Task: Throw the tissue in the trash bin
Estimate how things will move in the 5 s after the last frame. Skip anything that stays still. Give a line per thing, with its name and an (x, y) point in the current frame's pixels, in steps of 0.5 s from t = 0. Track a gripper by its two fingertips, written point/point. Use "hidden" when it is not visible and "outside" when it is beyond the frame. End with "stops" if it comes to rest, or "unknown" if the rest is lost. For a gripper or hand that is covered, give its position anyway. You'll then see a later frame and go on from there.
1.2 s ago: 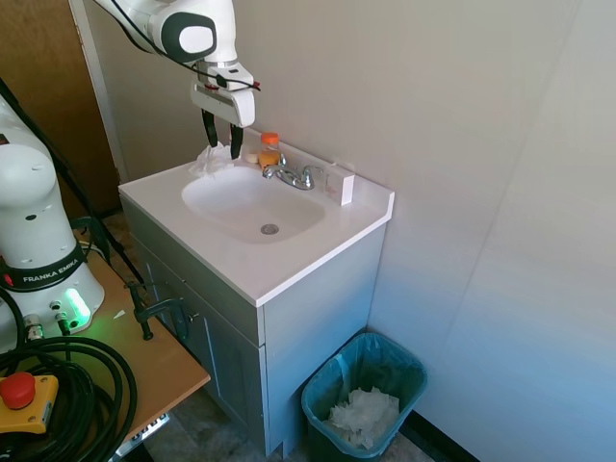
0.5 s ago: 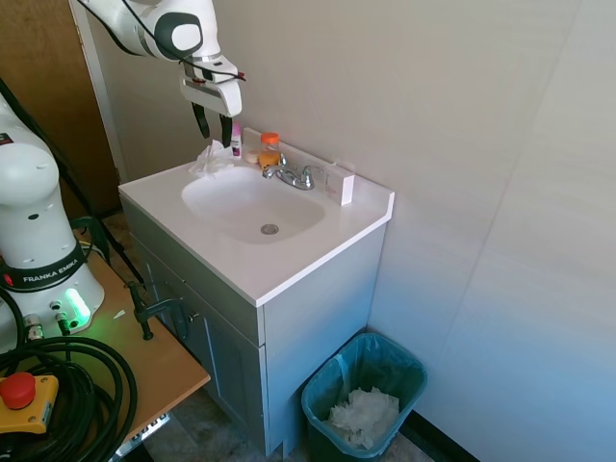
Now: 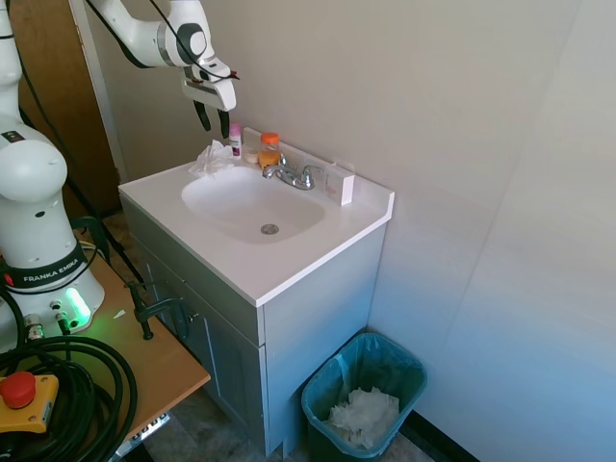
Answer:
crumpled white tissue: (212, 160) (211, 160) (211, 162) (212, 159) (215, 147) (218, 135) (253, 96) (347, 113) (400, 168) (398, 219) (397, 270)
robot gripper: (208, 131)/(225, 139) (210, 150)/(226, 159) (211, 159)/(226, 168) (212, 155)/(223, 162) (215, 142)/(223, 147) (218, 129)/(223, 132) (253, 93)/(256, 95) (346, 113)/(349, 116) (402, 153)/(404, 160) (406, 174)/(408, 185) (410, 194)/(413, 209)

